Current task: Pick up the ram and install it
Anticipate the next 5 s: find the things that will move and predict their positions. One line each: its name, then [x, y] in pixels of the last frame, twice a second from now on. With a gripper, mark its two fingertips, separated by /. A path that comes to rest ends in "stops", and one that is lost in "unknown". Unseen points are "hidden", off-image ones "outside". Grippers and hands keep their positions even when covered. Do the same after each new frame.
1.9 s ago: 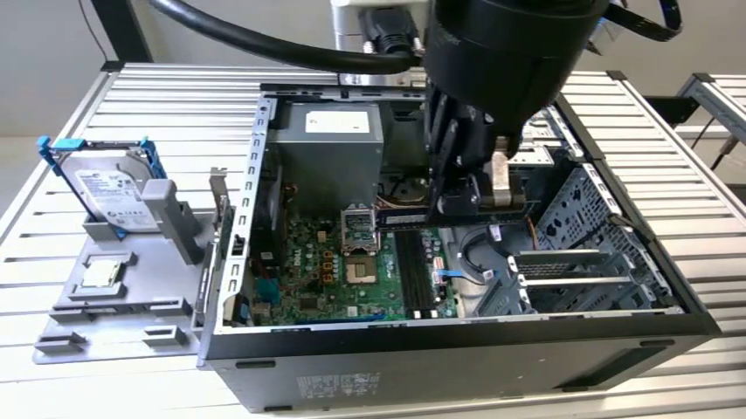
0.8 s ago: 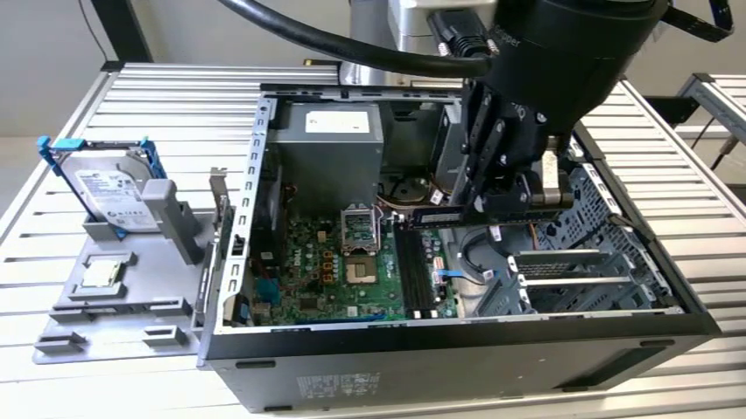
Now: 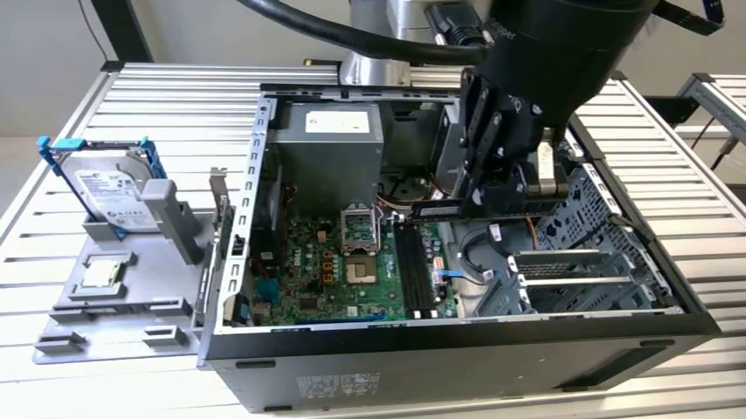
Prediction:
RAM stick: [483, 207] [476, 185] [470, 166] [464, 150] [459, 136] stops
black robot gripper: [471, 204]/[469, 197] [464, 182]/[461, 176] [457, 162]/[455, 156] [452, 145]/[450, 141] [447, 132]/[446, 127] stops

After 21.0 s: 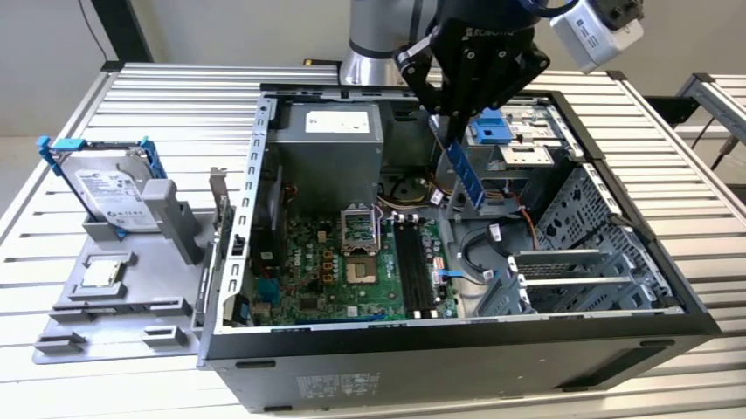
RAM stick: [457, 158] [453, 155] [453, 160] [456, 167] [462, 175] [464, 181] [466, 188] [468, 194] [462, 202] [455, 208] [452, 213]
black robot gripper: [446, 143]/[453, 141] [443, 141]/[450, 139] [443, 146]/[450, 143] [447, 153]/[454, 150] [453, 161]/[460, 158] [455, 166]/[462, 164] [457, 172]/[464, 171] [459, 178]/[466, 177] [454, 185]/[461, 184] [449, 192]/[456, 191] [446, 197]/[453, 197]

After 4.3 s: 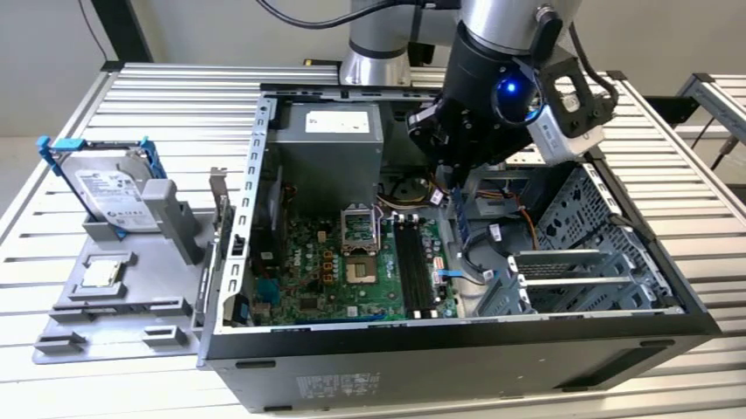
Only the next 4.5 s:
RAM stick: [457, 206] [453, 211] [451, 215] [451, 217] [452, 221] [452, 224] [451, 226] [450, 230] [448, 235] [446, 239]
black robot gripper: [450, 190]/[457, 189] [447, 195]/[454, 194] [445, 199]/[452, 199] [445, 202]/[452, 202] [445, 206]/[452, 205] [445, 209]/[452, 208] [444, 211]/[451, 210] [443, 215]/[450, 213] [441, 220]/[448, 219] [439, 225]/[446, 223]

